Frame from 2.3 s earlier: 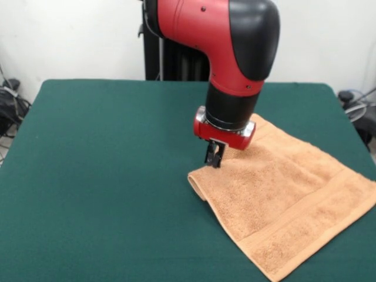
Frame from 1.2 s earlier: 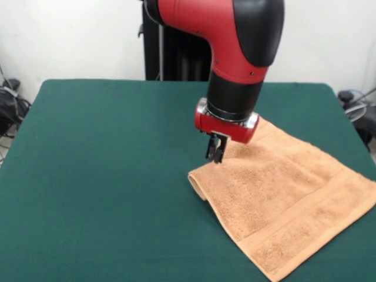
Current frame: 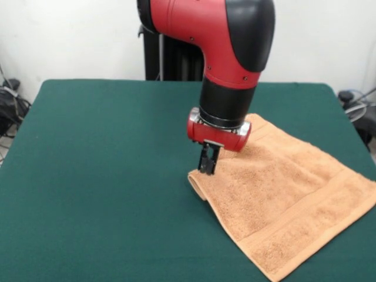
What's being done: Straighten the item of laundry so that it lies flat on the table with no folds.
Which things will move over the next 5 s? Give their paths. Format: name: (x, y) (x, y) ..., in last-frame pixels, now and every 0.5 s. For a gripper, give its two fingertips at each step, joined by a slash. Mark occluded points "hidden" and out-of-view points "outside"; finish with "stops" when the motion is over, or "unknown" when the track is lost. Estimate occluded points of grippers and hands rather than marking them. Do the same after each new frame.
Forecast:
gripper: (207, 172)/(207, 172) (206, 168)/(206, 168) (206, 166)/(206, 166) (215, 169)/(195, 163) (214, 168)/(194, 162) (215, 169)/(195, 163) (216, 169)/(196, 163) (223, 168)/(202, 163) (231, 168)/(210, 163) (226, 170)/(206, 165) (225, 175)/(205, 169)

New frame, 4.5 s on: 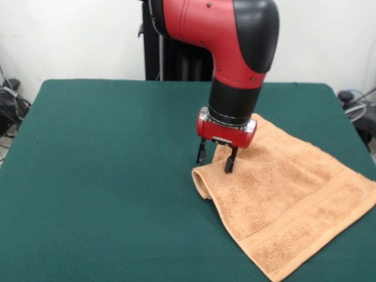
orange towel: (280, 193) (280, 193) (280, 193) (280, 193) (281, 193) (281, 193) (281, 192) (282, 192) (284, 192) (287, 193) (288, 193)
gripper: (225, 172)/(205, 166) (221, 174)/(209, 171) (217, 175)/(217, 175) (218, 175)/(217, 174) (220, 173)/(220, 173) (221, 173)/(220, 173) (221, 171)/(221, 171) (221, 169)/(220, 169) (227, 168)/(227, 168) (238, 168)/(238, 168) (236, 168)/(236, 168)

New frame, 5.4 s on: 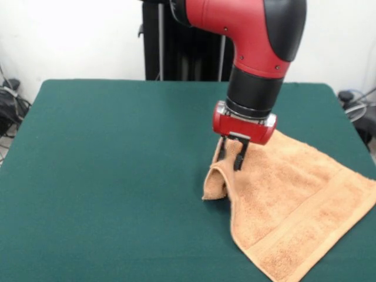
orange towel: (285, 193) (284, 193) (284, 193) (277, 196) (276, 197) (276, 197) (277, 198) (279, 201) (282, 205) stops
gripper: (231, 168)/(229, 167) (236, 171)/(214, 165) (235, 171)/(213, 165) (214, 182)/(193, 175) (209, 190)/(188, 184) (209, 190)/(188, 184) (210, 192)/(189, 185) (212, 194)/(192, 186) (215, 199)/(195, 190) (218, 204)/(197, 196) (217, 205)/(197, 198)

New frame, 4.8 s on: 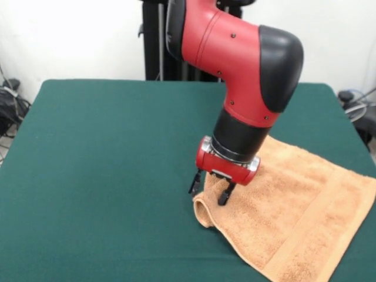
orange towel: (283, 207) (282, 207) (279, 206) (277, 204) (257, 199) (232, 193) (217, 192) (220, 191) (225, 190) (228, 189) (228, 188)
gripper: (218, 205)/(197, 197) (215, 205)/(194, 198) (212, 203)/(190, 198) (210, 202)/(189, 198) (199, 196)/(177, 192) (163, 183)/(142, 179) (156, 182)/(135, 179) (157, 182)/(136, 179) (177, 176)/(157, 173) (188, 168)/(168, 166) (185, 168)/(165, 166)

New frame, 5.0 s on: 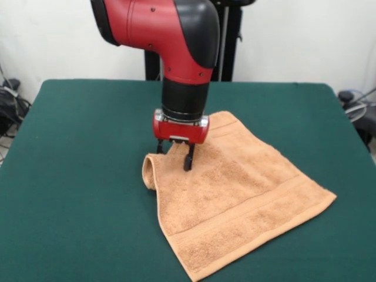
orange towel: (228, 189) (223, 186) (213, 179) (211, 177) (209, 172) (197, 159) (185, 149) (186, 147) (188, 147) stops
gripper: (186, 168)/(166, 166) (180, 167)/(160, 165) (173, 160)/(154, 158) (171, 154)/(152, 152) (171, 153)/(152, 151) (166, 141)/(147, 139) (153, 126)/(135, 124) (156, 124)/(138, 123) (162, 125)/(144, 124) (156, 125)/(153, 125) (157, 125)/(155, 125)

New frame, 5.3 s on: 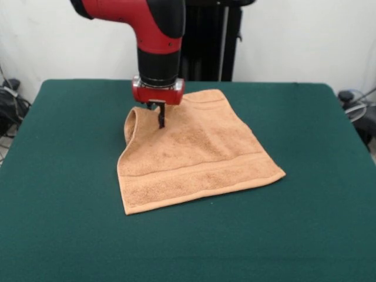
gripper: (159, 126)/(157, 125) (169, 124)/(167, 123) (171, 118)/(169, 118) (169, 116)/(167, 115) (168, 116)/(166, 115) (168, 116)/(166, 116) (177, 118)/(158, 116) (175, 121)/(156, 119) (174, 122)/(155, 121) (181, 112)/(160, 109) (205, 121)/(184, 119)

